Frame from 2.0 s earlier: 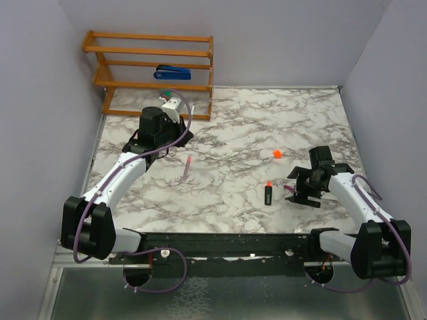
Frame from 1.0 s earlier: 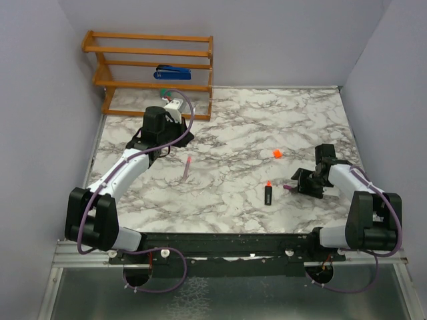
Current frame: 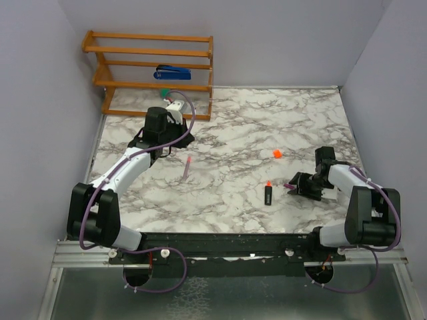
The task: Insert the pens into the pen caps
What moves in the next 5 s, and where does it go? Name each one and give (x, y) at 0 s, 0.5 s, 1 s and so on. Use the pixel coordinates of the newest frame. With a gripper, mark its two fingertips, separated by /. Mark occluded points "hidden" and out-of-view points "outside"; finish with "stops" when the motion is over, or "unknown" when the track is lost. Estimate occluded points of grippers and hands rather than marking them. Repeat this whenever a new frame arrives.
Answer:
white pen: (191, 120) (191, 121) (191, 121) (191, 121) (193, 120) (201, 125) (211, 131) (220, 137) (225, 140) stops
purple pen cap: (289, 186) (288, 189) (288, 189) (292, 182) (293, 171) (291, 150) (283, 129) (264, 113) (247, 112) (234, 121) (236, 122)
robot's left gripper: (193, 138)/(194, 138) (193, 139)/(194, 139) (193, 139)/(194, 139) (193, 139)/(194, 139) (194, 136)/(194, 136) (202, 139)/(202, 139) (211, 145)/(212, 145) (218, 152)/(219, 153) stops
robot's right gripper: (291, 184)/(290, 193) (291, 188)/(290, 191) (290, 188)/(290, 190) (294, 181)/(294, 184) (296, 170)/(296, 173) (296, 148)/(296, 151) (286, 124)/(287, 127) (266, 109)/(267, 111) (248, 107)/(249, 107) (236, 116)/(237, 116) (236, 116)/(237, 116)

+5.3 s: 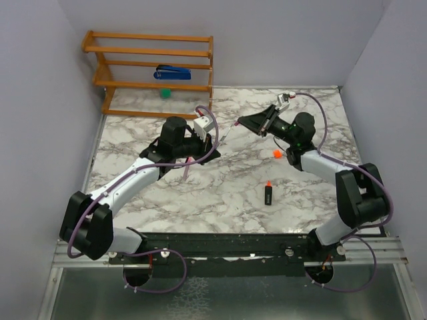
purple pen cap: (237, 123) (235, 119) (235, 121) (233, 124) (233, 124) (232, 123) (233, 121) (234, 120) (232, 123) (226, 131) (224, 133)
robot's right gripper: (239, 119)/(239, 120) (237, 113)/(238, 114) (237, 117)/(237, 117) (235, 120)/(235, 121) (235, 117)/(236, 118) (234, 119)/(234, 119) (234, 117)/(235, 117) (236, 115)/(236, 116) (233, 118)/(234, 119) (227, 127)/(228, 127) (224, 128)/(226, 129)

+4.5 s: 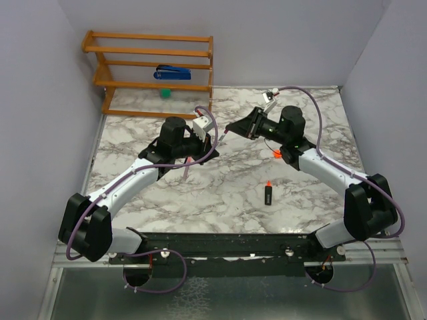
white pen: (221, 139) (220, 140) (220, 140) (219, 141) (218, 140) (218, 138) (217, 136) (216, 126) (213, 106) (211, 93) (210, 108)
purple pen cap: (226, 131) (224, 133) (224, 133) (224, 133) (223, 131) (223, 127) (222, 125) (221, 115) (217, 93) (214, 79) (214, 94)
robot's left gripper: (219, 153)/(219, 153) (217, 155)/(217, 155) (217, 155)/(217, 155) (217, 157)/(217, 157) (216, 156)/(217, 156) (215, 152)/(215, 152) (213, 150)/(213, 150) (213, 149)/(213, 149) (216, 103)/(216, 103) stops
robot's right gripper: (227, 126)/(228, 127) (224, 128)/(226, 129) (224, 128)/(225, 129) (223, 131)/(224, 131) (221, 131)/(223, 131) (220, 128)/(221, 128) (218, 129)/(220, 129) (217, 129)/(219, 129) (205, 174)/(205, 174) stops

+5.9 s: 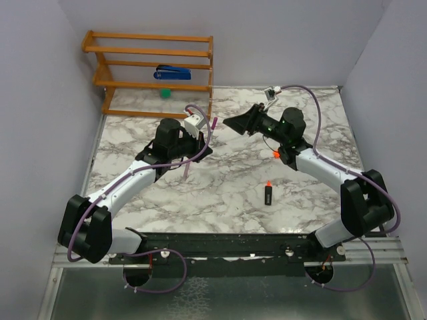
purple pen cap: (214, 123) (215, 123) (215, 124) (215, 125) (214, 125) (212, 127) (210, 129) stops
robot's right gripper: (225, 120)/(230, 119) (217, 121)/(220, 120) (214, 122)/(217, 121) (213, 119)/(215, 118) (212, 121)/(213, 121) (209, 123)/(210, 122) (208, 124)/(209, 124) (207, 127)/(208, 126) stops

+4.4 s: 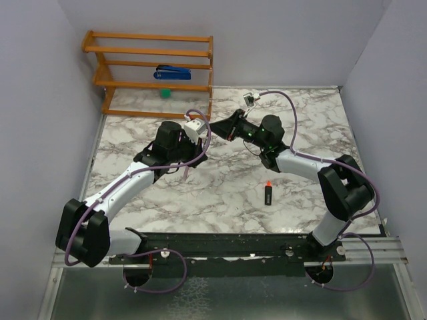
white pen: (206, 141) (206, 141) (206, 141) (206, 141) (206, 141) (206, 142) (204, 147) (202, 157) (203, 163) stops
purple pen cap: (209, 131) (209, 131) (209, 131) (209, 130) (209, 130) (208, 131) (207, 135) hidden (207, 152) stops
robot's left gripper: (206, 156)/(206, 156) (206, 155)/(206, 156) (207, 156)/(208, 156) (208, 155)/(208, 155) (208, 155)/(208, 155) (208, 151)/(208, 151) (205, 159)/(205, 160) (201, 170)/(201, 170) (199, 172)/(201, 173) (198, 170)/(203, 172) (201, 141)/(210, 144)
robot's right gripper: (206, 127)/(207, 126) (206, 127)/(207, 126) (206, 127)/(207, 127) (205, 126)/(206, 126) (205, 126)/(206, 126) (201, 132)/(204, 130) (244, 95)/(254, 96) (246, 107)/(258, 108) (250, 124)/(263, 127) (258, 144)/(272, 147) (264, 177)/(278, 181)

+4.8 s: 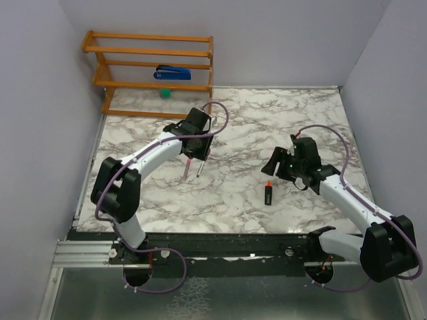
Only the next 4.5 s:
black highlighter with orange tip: (268, 193) (268, 193) (268, 193) (268, 193) (260, 164) (249, 132) (244, 128) (242, 130) (241, 131) (240, 133)
robot's left gripper: (200, 157)/(206, 159) (199, 132)/(210, 137) (197, 135)/(209, 140) (196, 136)/(208, 141) (200, 138)/(211, 143) (212, 142)/(224, 147) (226, 146)/(237, 152) (238, 134)/(249, 140) (243, 139)/(249, 143) (242, 140)/(244, 141)
robot's right gripper: (263, 169)/(276, 173) (260, 183)/(274, 185) (263, 186)/(276, 188) (266, 187)/(271, 188) (261, 168)/(266, 169) (248, 126)/(253, 127) (243, 122)/(248, 122) (239, 125)/(244, 125) stops

